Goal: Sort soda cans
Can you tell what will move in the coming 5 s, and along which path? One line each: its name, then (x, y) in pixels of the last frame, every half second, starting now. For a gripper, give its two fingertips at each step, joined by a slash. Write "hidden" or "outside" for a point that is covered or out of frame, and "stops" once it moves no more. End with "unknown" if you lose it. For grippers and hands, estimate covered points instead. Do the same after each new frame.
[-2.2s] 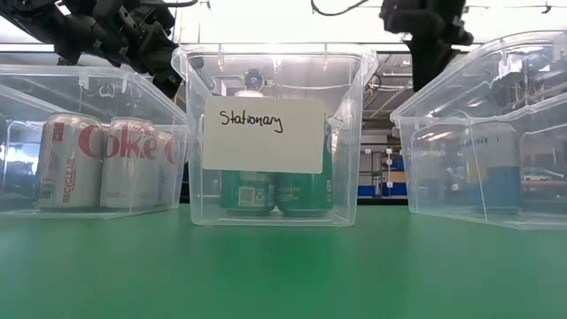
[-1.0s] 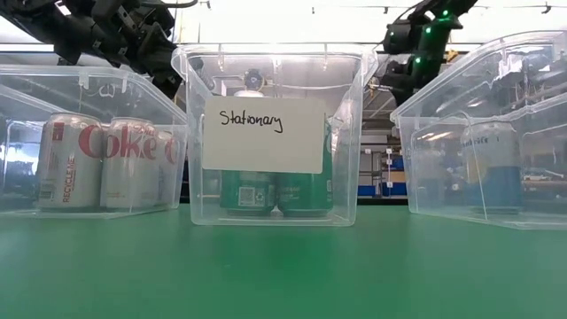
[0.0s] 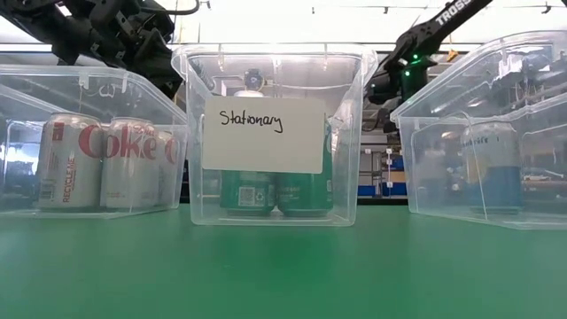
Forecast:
blue and white Spindrift can: (432, 177) (440, 121) (429, 45) (491, 2) (540, 80) (549, 138) (556, 146) (555, 155) (553, 158) stops
clear plastic bin: (505, 136) (505, 136) (505, 136) (505, 136) (505, 136) (513, 138) (520, 141) stops
robot's right gripper: (415, 163)/(429, 161) (427, 105)/(439, 106) (408, 11)/(419, 30) outside/(482, 5) (521, 43)/(529, 58) (538, 101)/(538, 100) (547, 119)/(553, 111) (535, 123)/(547, 115) (537, 137)/(550, 129) (529, 102)/(543, 98) (507, 105)/(508, 105)

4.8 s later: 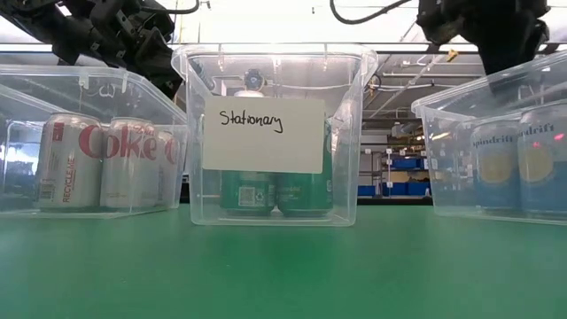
robot's left gripper: (199, 69)/(199, 69) (199, 69)/(198, 69) (199, 70)/(199, 70) (208, 62)/(208, 61) (232, 100)/(232, 99) (241, 119)/(245, 113) (237, 147)/(249, 140) (235, 144)/(247, 139) (237, 151)/(249, 148) (232, 140)/(244, 137) (228, 151)/(240, 148)
robot's right gripper: (499, 96)/(508, 99) (546, 129)/(546, 129) (548, 129)/(548, 129) (517, 118)/(517, 118) (395, 101)/(395, 101) (349, 93)/(349, 93) stops

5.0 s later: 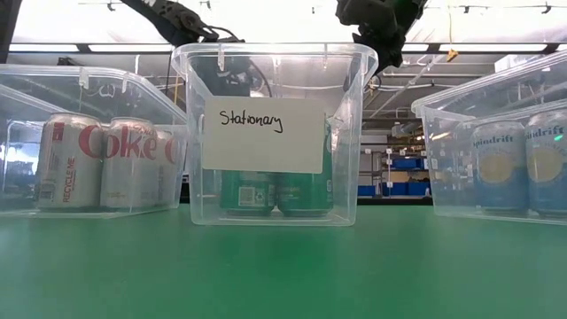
robot's left gripper: (228, 151)/(240, 148) (228, 147)/(239, 144) (228, 152)/(238, 148) (229, 147)/(235, 145) (231, 140)/(237, 139) (220, 143)/(228, 141) (219, 147)/(227, 144) (222, 143)/(230, 140) (218, 146)/(220, 145) (231, 147)/(231, 147) (245, 141)/(245, 141)
robot's right gripper: (346, 91)/(346, 91) (346, 91)/(346, 91) (346, 91)/(346, 91) (346, 91)/(347, 91) (349, 92)/(350, 93) (349, 92)/(352, 94) (349, 91)/(352, 94) (347, 90)/(351, 94) (306, 79)/(312, 85) (293, 86)/(300, 94) (294, 85)/(300, 93)

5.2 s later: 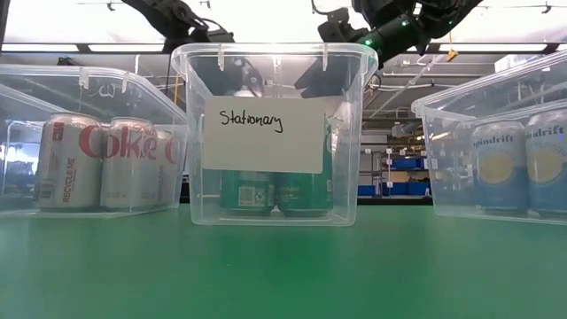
clear bin labeled Stationary: (275, 133) (275, 133) (275, 133) (275, 133) (276, 133) (276, 133) (277, 133) (277, 132) (279, 132) (282, 131) (289, 122)
robot's left gripper: (232, 132)/(233, 132) (222, 156)/(222, 156) (228, 158)/(228, 158) (246, 164)/(246, 164) (265, 156)/(265, 156) (256, 162)/(256, 162) (260, 167)/(260, 167) (260, 168)/(260, 168) (261, 168)/(261, 168) (264, 165)/(264, 165) (268, 162)/(268, 162)
robot's right gripper: (295, 87)/(302, 95) (299, 94)/(304, 100) (282, 118)/(288, 124) (289, 120)/(297, 129) (285, 129)/(295, 139) (284, 130)/(295, 140) (278, 135)/(291, 146) (271, 142)/(284, 153) (269, 143)/(281, 154) (273, 148)/(283, 157) (276, 146)/(286, 154)

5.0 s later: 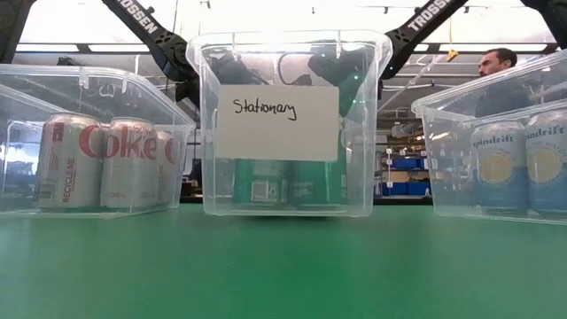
blue and white Spindrift can: hidden hidden hidden hidden hidden hidden (340, 103) (404, 51) (454, 59) (460, 105) (462, 148)
robot's left gripper: (268, 162)/(268, 162) (270, 157)/(270, 157) (263, 123)/(263, 123) (263, 92)/(264, 92) (263, 95)/(263, 95) (265, 88)/(265, 88) (268, 80)/(268, 80) stops
robot's right gripper: (276, 146)/(286, 154) (278, 147)/(286, 153) (278, 147)/(286, 154) (279, 149)/(288, 157) (279, 148)/(287, 154) (293, 106)/(301, 113) (333, 55)/(342, 65) (393, 13)/(400, 30) (440, 15)/(449, 36) (437, 59)/(450, 75) (438, 106)/(451, 116)

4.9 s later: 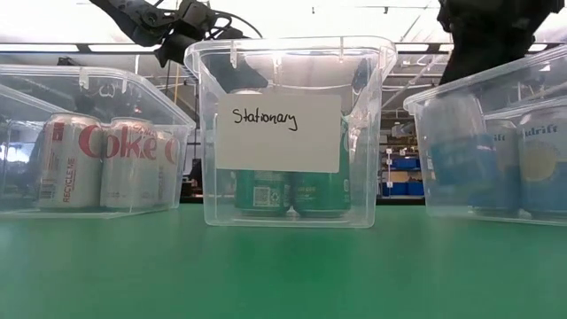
blue and white Spindrift can: (460, 146) (469, 156) (474, 162) stops
robot's left gripper: (267, 83)/(267, 83) (267, 83)/(267, 83) (267, 83)/(267, 83) (251, 98)/(251, 98) (227, 134)/(227, 134) (233, 169)/(233, 169) (251, 179)/(251, 179) (249, 176)/(249, 176) (268, 169)/(268, 169) (274, 165)/(274, 165) (274, 164)/(274, 164)
robot's right gripper: (437, 96)/(450, 107) (438, 124)/(452, 131) (440, 90)/(454, 103) (335, 56)/(345, 71) (295, 108)/(306, 118) (300, 114)/(310, 122) (307, 123)/(316, 130) (311, 127)/(320, 133) (319, 123)/(327, 129) (304, 130)/(315, 138) (286, 145)/(302, 152)

